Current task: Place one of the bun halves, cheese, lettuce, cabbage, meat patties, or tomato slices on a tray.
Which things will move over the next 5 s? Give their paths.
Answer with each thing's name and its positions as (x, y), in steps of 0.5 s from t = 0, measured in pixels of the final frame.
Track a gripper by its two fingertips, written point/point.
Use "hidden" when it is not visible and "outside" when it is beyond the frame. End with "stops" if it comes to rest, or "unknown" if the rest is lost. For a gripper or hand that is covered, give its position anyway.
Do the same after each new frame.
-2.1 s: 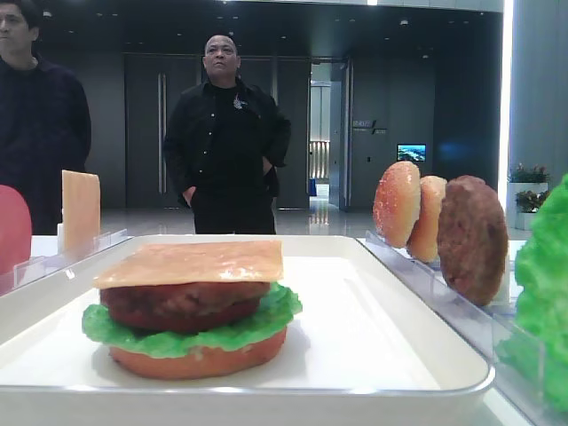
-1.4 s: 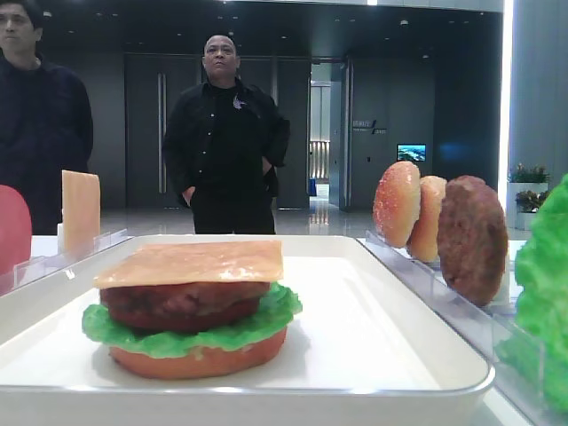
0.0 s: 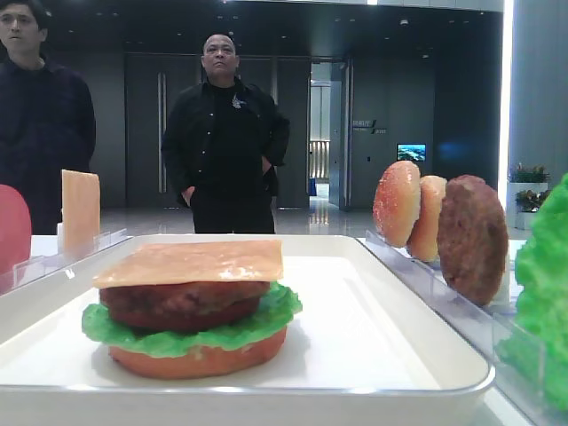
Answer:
robot's right gripper: outside outside outside (540, 54)/outside (546, 74)/outside (475, 73)/(520, 76) (412, 62)/(455, 69) (376, 81)/(417, 89) (376, 120)/(417, 125) (373, 150)/(413, 154) (369, 159)/(409, 163)

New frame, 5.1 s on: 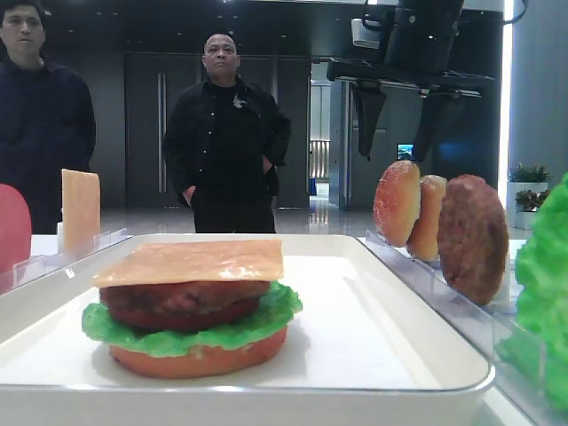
sesame bun top half: (397, 203) (397, 203) (397, 203) (395, 203) (393, 200) (392, 195) (390, 161) (385, 103) (369, 48) (330, 58) (240, 76)
robot's right gripper: (369, 159)/(409, 163) (368, 165)/(408, 168) (368, 170)/(407, 174) (372, 185)/(404, 187) (378, 185)/(397, 186) (375, 180)/(393, 182) (373, 140)/(391, 143) (372, 74)/(391, 80) (356, 6)/(375, 18) (320, 15)/(340, 37) (233, 18)/(254, 47)

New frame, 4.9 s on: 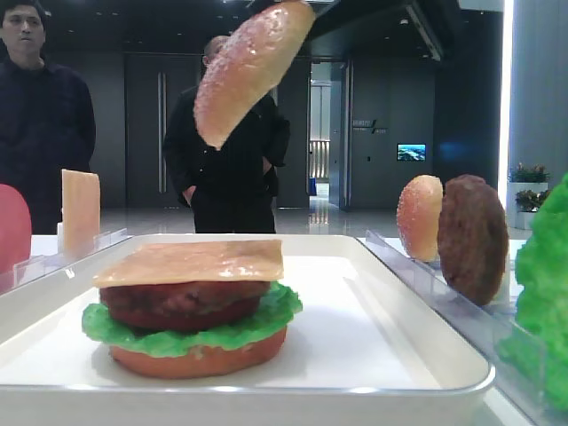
sesame bun top half: (252, 72) (174, 97) (167, 117) (166, 140) (165, 162) (166, 183) (159, 196) (159, 194) (173, 198) (192, 209) (204, 222)
robot's right gripper: (246, 19)/(267, 48) (171, 44)/(193, 74) (163, 64)/(185, 94) (163, 84)/(186, 113) (160, 109)/(183, 137) (161, 134)/(184, 160) (158, 150)/(180, 177) (153, 145)/(183, 180) (160, 140)/(203, 191) (154, 138)/(217, 209) (176, 157)/(245, 221)

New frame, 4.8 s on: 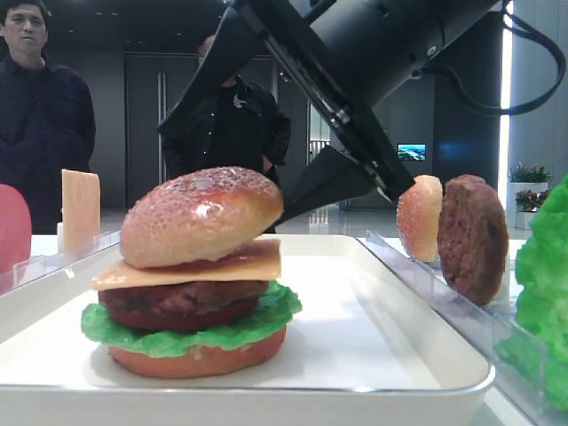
sesame bun top half: (201, 217) (208, 233) stops
robot's right gripper: (165, 154)/(234, 222) (197, 175)/(268, 232) (201, 179)/(272, 234) (232, 155)/(303, 200) (312, 50)/(381, 80) (422, 37)/(491, 46) outside outside outside outside outside

